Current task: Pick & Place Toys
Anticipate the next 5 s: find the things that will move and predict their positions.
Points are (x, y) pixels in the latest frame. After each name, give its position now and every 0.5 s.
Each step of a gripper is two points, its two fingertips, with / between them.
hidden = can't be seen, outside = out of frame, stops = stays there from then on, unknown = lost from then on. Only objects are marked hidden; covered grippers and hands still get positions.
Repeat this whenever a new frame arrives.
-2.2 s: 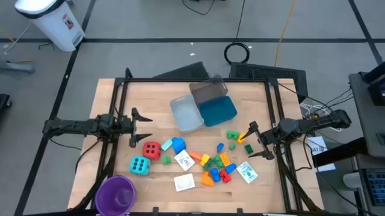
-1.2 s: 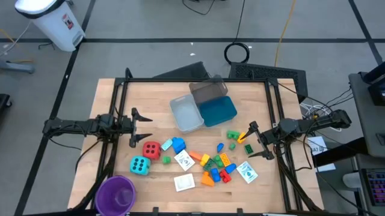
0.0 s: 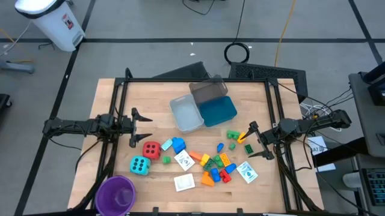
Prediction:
blue-printed card pack: (247, 172) (247, 172) (247, 172) (247, 172) (247, 172) (247, 172) (247, 172) (247, 172) (247, 172) (244, 172) (242, 163)
dark green block: (248, 149) (248, 149) (248, 149) (248, 149) (248, 149) (248, 149) (248, 149) (248, 149) (248, 149) (248, 149) (259, 125)
robot's right gripper: (247, 157)/(239, 142) (247, 157)/(239, 142) (247, 157)/(239, 142) (254, 157)/(243, 144) (263, 156)/(249, 142) (260, 150)/(248, 136) (253, 147)/(243, 134) (239, 168)/(233, 154) (248, 181)/(254, 168) (242, 174)/(246, 160) (244, 163)/(249, 151)

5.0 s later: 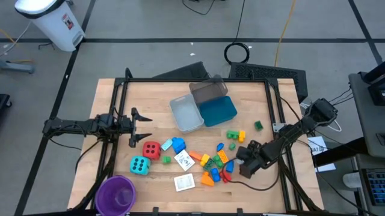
blue-printed card pack: (242, 163) (235, 141) (228, 118) (223, 115) (219, 116) (215, 117) stops
robot's left gripper: (153, 121)/(152, 134) (153, 121)/(152, 134) (153, 121)/(152, 134) (153, 121)/(152, 134) (153, 121)/(152, 134) (153, 121)/(152, 134) (153, 121)/(152, 134) (153, 121)/(152, 134) (153, 121)/(152, 134) (147, 114)/(146, 127) (152, 122)/(147, 135)
robot's right gripper: (244, 163)/(249, 151) (239, 165)/(241, 156) (224, 128)/(227, 116) (213, 115)/(214, 104) (213, 119)/(213, 108) (213, 119)/(215, 106) (215, 142)/(213, 127) (220, 147)/(218, 132) (224, 143)/(221, 128) (225, 142)/(223, 127) (229, 146)/(225, 132)

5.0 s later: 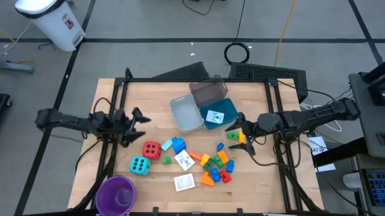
white card pack: (184, 182) (184, 182) (184, 182) hidden hidden hidden (180, 157) (180, 156) (182, 159) hidden hidden
card pack with spade emblem: (184, 160) (184, 160) (184, 159) (184, 153) (184, 147) (185, 145) (186, 141) stops
large blue block: (178, 145) (178, 145) (178, 144) (176, 138) (174, 132) (174, 131) (173, 128) stops
robot's left gripper: (152, 122)/(147, 135) (182, 166)/(179, 181) (186, 182)/(184, 197) (174, 166)/(174, 179) (176, 159)/(174, 172) (178, 153)/(179, 166) (179, 156)/(180, 164) (181, 162)/(181, 162) (188, 165)/(188, 165) (179, 160)/(181, 165) (179, 156)/(183, 170)

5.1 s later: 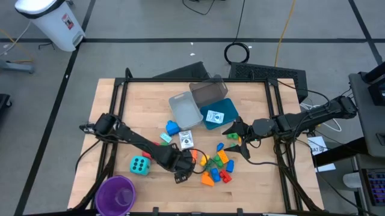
white card pack: hidden hidden (188, 164) (190, 163) (193, 161) (200, 153) (202, 151) (205, 143) (209, 128) (213, 116) (218, 114)
robot's left gripper: (179, 157)/(183, 169) (180, 159)/(183, 171) (180, 161)/(183, 173) (181, 167)/(182, 172) (193, 162)/(193, 165) (197, 154)/(198, 157) (197, 153)/(198, 156) (193, 147)/(195, 150) (190, 138)/(192, 144) (190, 130)/(193, 136) (191, 127)/(194, 133)
robot's right gripper: (224, 148)/(223, 134) (224, 148)/(223, 134) (224, 148)/(223, 134) (224, 148)/(223, 134) (217, 151)/(216, 138) (205, 159)/(203, 146) (202, 153)/(201, 150) (205, 143)/(204, 142) (214, 122)/(214, 121) (221, 115)/(221, 114) (218, 115)/(219, 114)

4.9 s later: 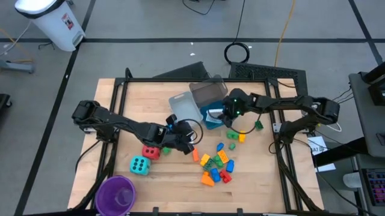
card pack with spade emblem: (187, 139) (187, 139) hidden hidden hidden (186, 140) hidden (182, 156) stops
long orange block: (195, 155) (195, 155) (196, 156) hidden hidden hidden (197, 180) (197, 184) stops
robot's left gripper: (191, 127)/(194, 133) (191, 129)/(194, 135) (196, 135)/(199, 141) (197, 137)/(199, 143) (194, 140)/(197, 145) (190, 144)/(190, 145) (185, 158)/(185, 158) (177, 156)/(184, 166) (176, 154)/(182, 166) (178, 151)/(184, 163) (178, 156)/(183, 167)
robot's right gripper: (218, 116)/(219, 114) (216, 113)/(218, 106) (219, 119)/(220, 111) (221, 109)/(221, 108) (218, 112)/(218, 111) (218, 114)/(218, 113) (217, 118)/(217, 118) stops

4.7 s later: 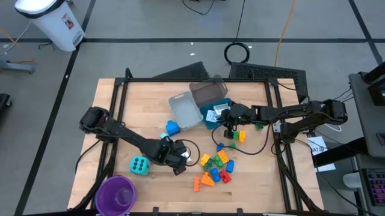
card pack with spade emblem: (183, 156) (185, 158) (193, 158) (197, 157) (197, 154) (195, 150) (195, 148) (200, 135) (201, 129) stops
robot's left gripper: (177, 149)/(183, 161) (179, 156)/(184, 167) (185, 158)/(186, 164) (189, 148)/(191, 161) (200, 149)/(198, 163) (194, 143)/(194, 158) (192, 143)/(194, 155) (199, 129)/(200, 141) (198, 123)/(199, 134) (200, 121)/(202, 133) (202, 122)/(205, 134)
robot's right gripper: (216, 121)/(216, 120) (216, 121)/(216, 120) (216, 122)/(216, 121) (216, 122)/(216, 121) (216, 122)/(216, 121) (216, 122)/(216, 121) (216, 121)/(216, 121) (211, 128)/(211, 126) (205, 136)/(205, 127) (203, 132)/(204, 123) (203, 132)/(203, 129)

